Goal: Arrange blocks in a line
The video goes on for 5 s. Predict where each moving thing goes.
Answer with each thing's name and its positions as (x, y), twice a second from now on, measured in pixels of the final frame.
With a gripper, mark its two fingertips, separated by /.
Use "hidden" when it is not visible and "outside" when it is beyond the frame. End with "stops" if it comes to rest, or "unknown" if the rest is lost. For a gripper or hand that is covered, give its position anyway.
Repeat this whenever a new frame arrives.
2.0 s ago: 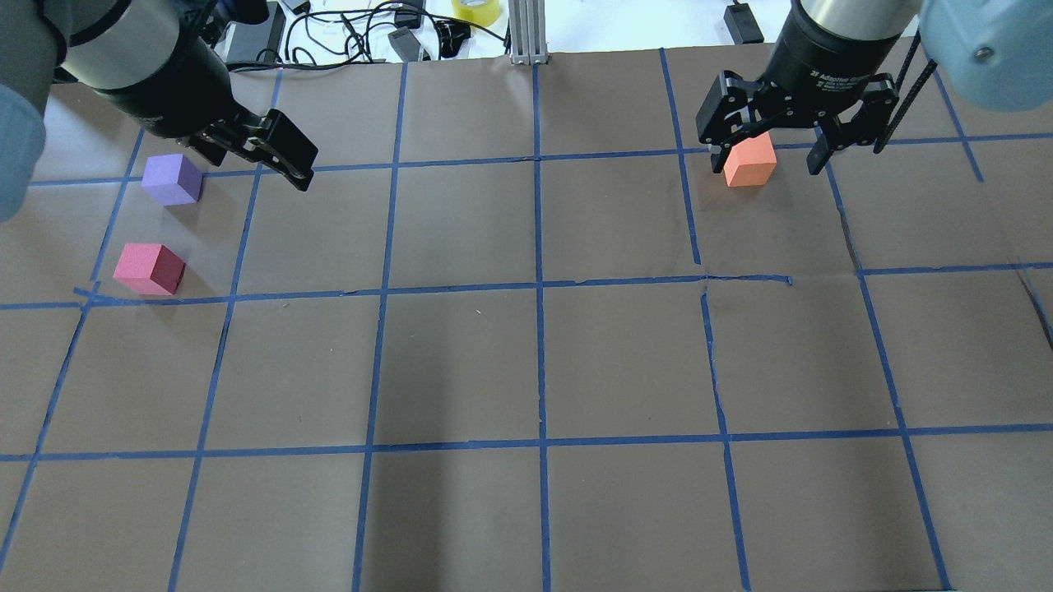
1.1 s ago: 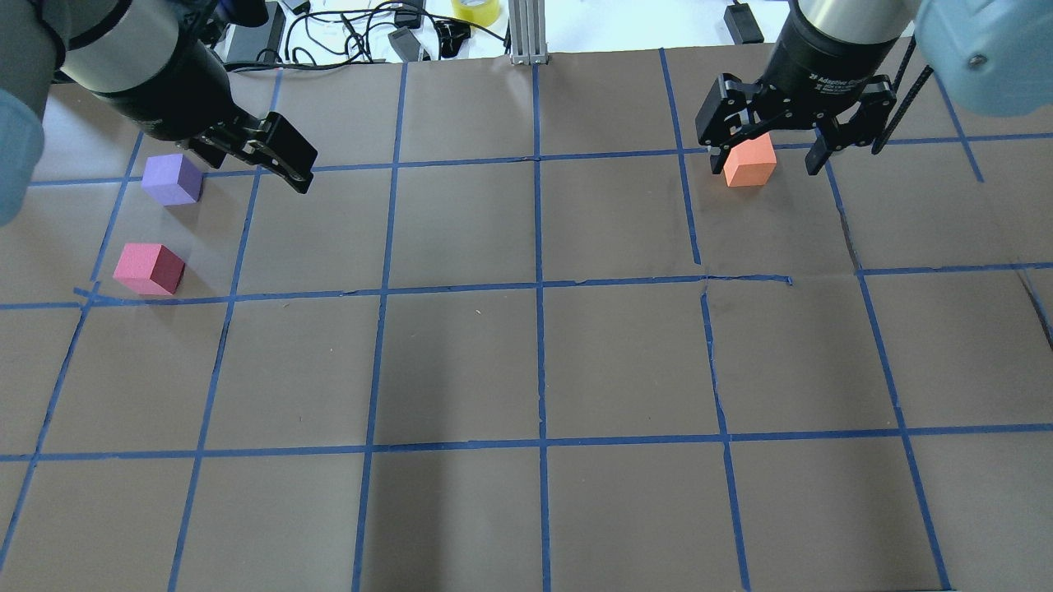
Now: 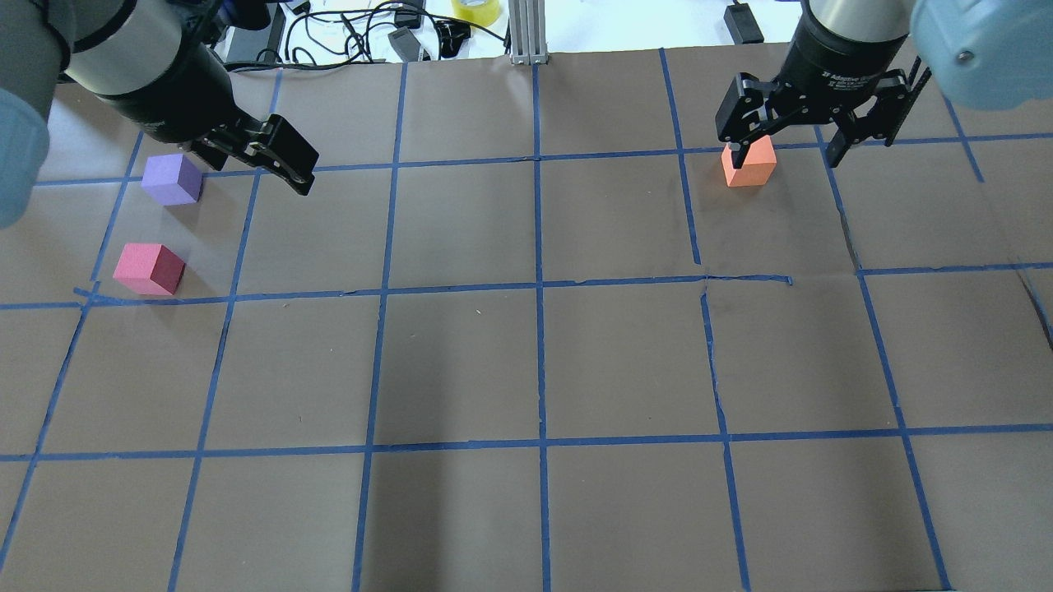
orange block: (749, 159) (749, 159) (749, 159) (749, 159) (749, 159) (749, 159) (754, 153) (696, 141) (616, 153) (578, 178) (539, 202)
robot's right gripper: (739, 160)/(826, 159) (744, 134)/(822, 129) (747, 130)/(810, 120) (726, 144)/(782, 134) (727, 150)/(780, 142) (728, 154)/(779, 148) (736, 147)/(769, 144) (686, 125)/(720, 126) (583, 146)/(617, 150) (536, 179)/(570, 180) (513, 200)/(546, 199)

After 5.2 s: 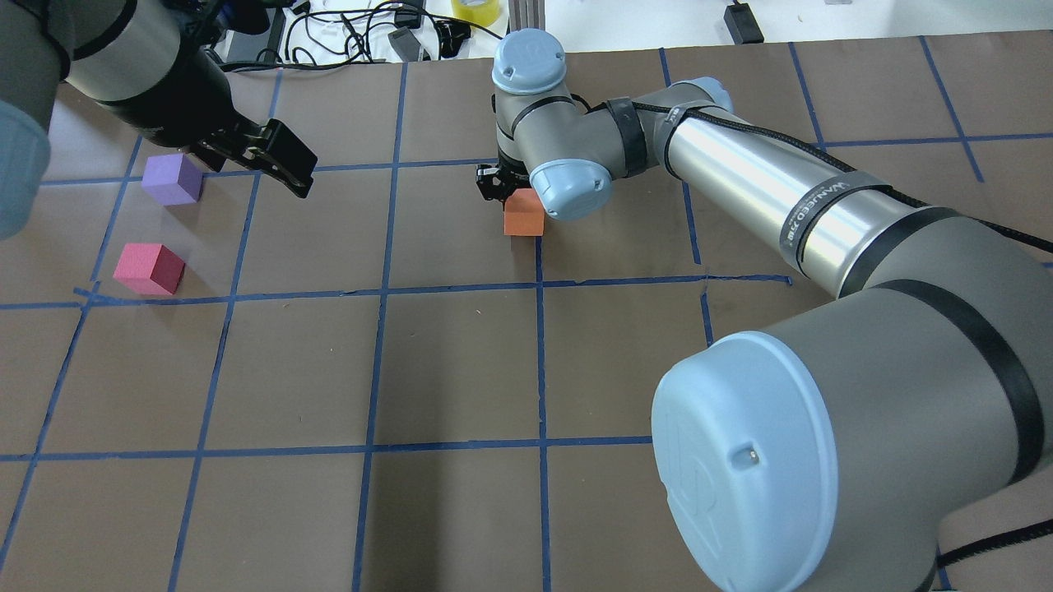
orange block: (525, 211) (518, 216) (511, 221) (510, 222) (510, 222) (510, 222) (510, 222) (510, 222) (510, 222) (510, 222) (503, 213)
robot's left gripper: (229, 167)/(306, 189) (228, 169)/(305, 192) (230, 173)/(307, 194) (233, 168)/(310, 189) (237, 174)/(313, 195) (251, 182)/(324, 198) (367, 181)/(435, 185) (474, 206)/(533, 206) (482, 209)/(539, 208) (476, 219)/(531, 217) (481, 229)/(533, 228)
robot's right gripper: (509, 205)/(542, 205) (501, 215)/(533, 214) (481, 215)/(533, 213) (501, 169)/(560, 172) (604, 123)/(672, 128) (711, 120)/(791, 122) (728, 152)/(811, 155) (729, 165)/(813, 168) (724, 161)/(809, 165) (731, 154)/(821, 158) (741, 159)/(832, 153)

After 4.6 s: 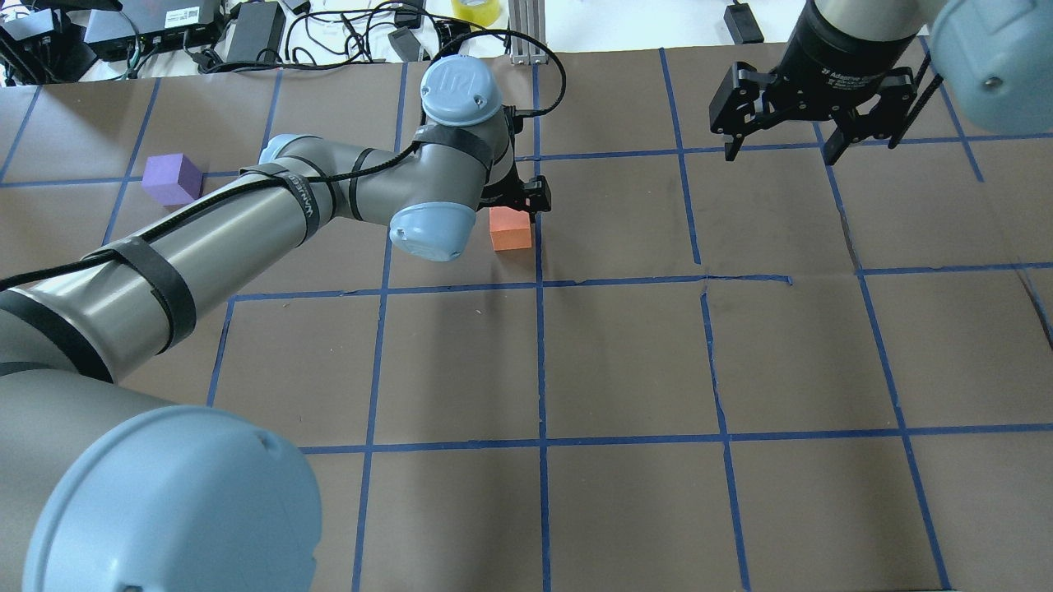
orange block: (510, 222) (501, 209) (456, 181) (346, 143) (226, 147) (147, 166) (133, 192) (144, 208) (156, 220) (162, 226) (163, 227)
robot's left gripper: (477, 221)/(532, 219) (489, 232)/(529, 231) (451, 191)/(483, 189) (331, 144)/(364, 138) (196, 154)/(227, 155) (123, 171)/(152, 174) (112, 201)/(139, 202) (131, 215)/(157, 214) (143, 227)/(168, 225) (152, 235)/(176, 233) (140, 228)/(179, 226)

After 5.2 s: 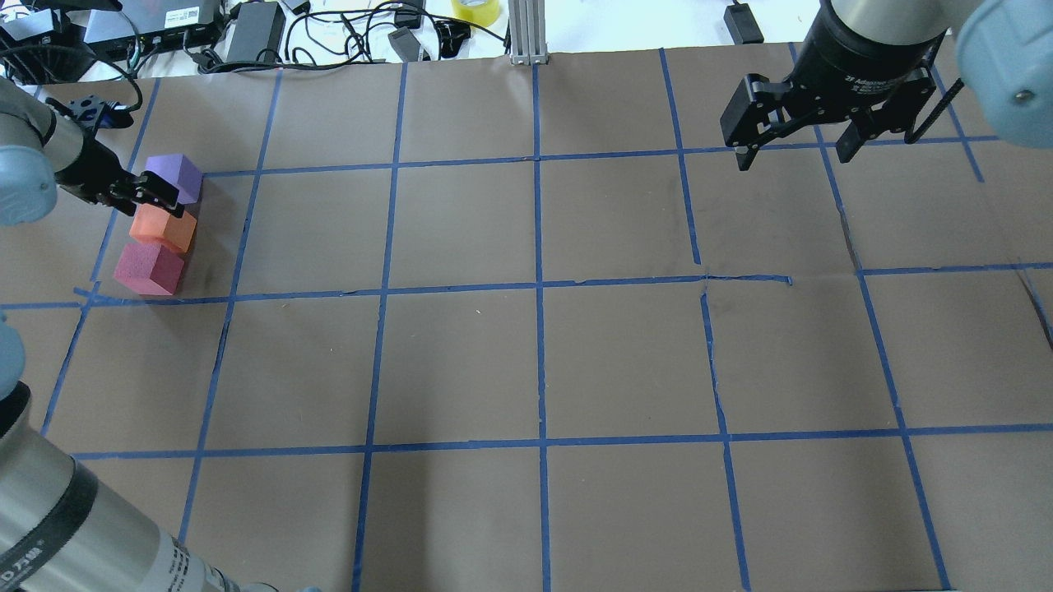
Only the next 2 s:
robot's left gripper: (140, 213)/(183, 214) (197, 162)/(252, 171) (307, 172)/(372, 177) (289, 179)/(368, 181) (270, 184)/(352, 186)

